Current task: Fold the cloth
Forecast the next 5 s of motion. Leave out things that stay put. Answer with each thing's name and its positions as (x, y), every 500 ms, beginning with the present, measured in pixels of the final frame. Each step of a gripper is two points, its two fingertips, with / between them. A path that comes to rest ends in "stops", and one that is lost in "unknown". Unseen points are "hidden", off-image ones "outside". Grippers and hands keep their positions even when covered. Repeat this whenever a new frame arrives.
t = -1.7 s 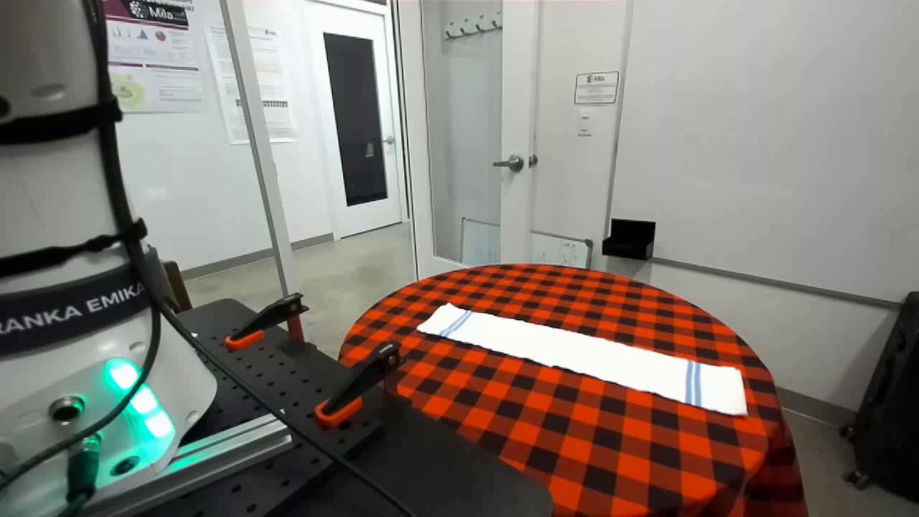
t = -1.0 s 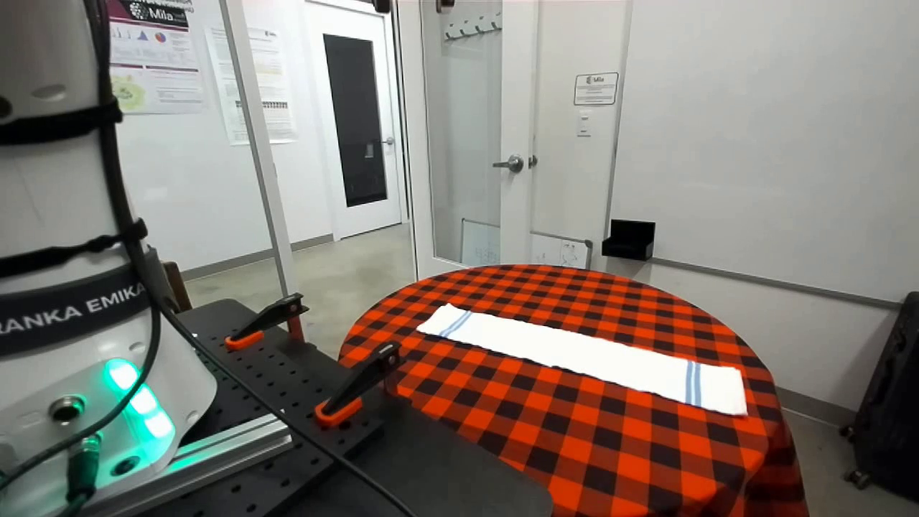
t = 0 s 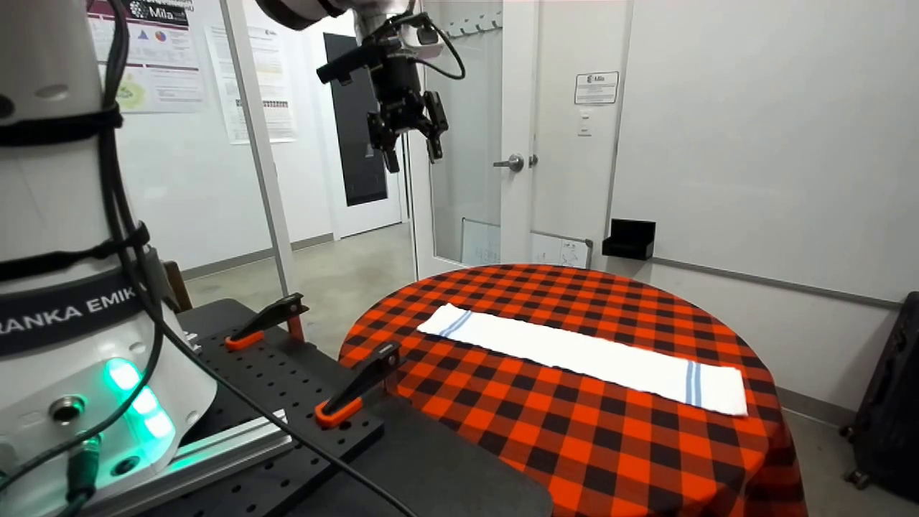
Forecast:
gripper: (438, 164)/(399, 173) (455, 201)/(422, 210) (453, 244)/(421, 249) (458, 272)/(429, 275) (457, 295)/(430, 297) (460, 316)/(434, 316) (458, 316)/(432, 316) (453, 313)/(428, 312) (453, 316)/(428, 315) (447, 317)/(435, 317) (443, 319)/(442, 319)

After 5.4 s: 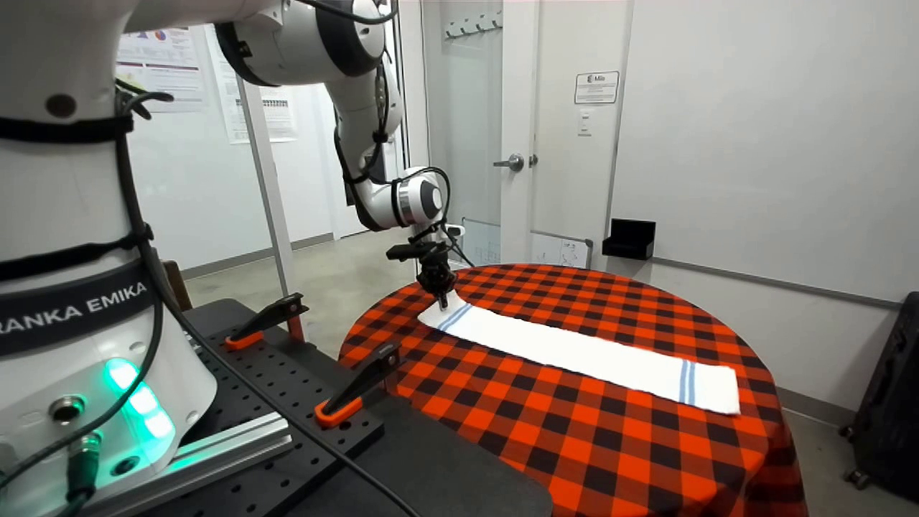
white towel with blue stripes: (577, 352) (551, 336) (530, 312) (512, 291) (494, 270) (500, 263) (521, 265) (531, 270) (535, 283) (538, 292) (543, 304)
gripper: (443, 308)/(442, 308) (445, 262)/(444, 262) (443, 215)/(442, 215) (427, 151)/(425, 152) (458, 131)/(457, 132) (497, 144)/(495, 145) (540, 123)/(538, 124) (546, 134)/(544, 135) (544, 159)/(542, 160) (544, 185)/(542, 186) (550, 201)/(548, 202)

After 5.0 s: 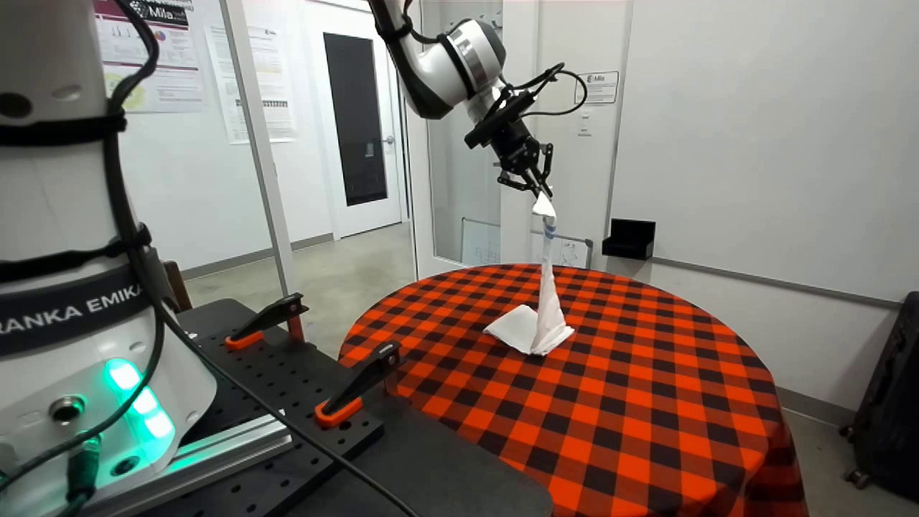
white towel with blue stripes: (543, 304) (541, 308) (530, 296) (516, 291) (507, 304) (512, 312) (516, 315) stops
gripper: (550, 201)/(548, 202) (538, 221)/(536, 221) (513, 220)/(512, 221) (497, 214)/(495, 214) (493, 239)/(492, 239) (509, 252)/(508, 251) (522, 258)/(521, 258) (537, 261)/(536, 261) stops

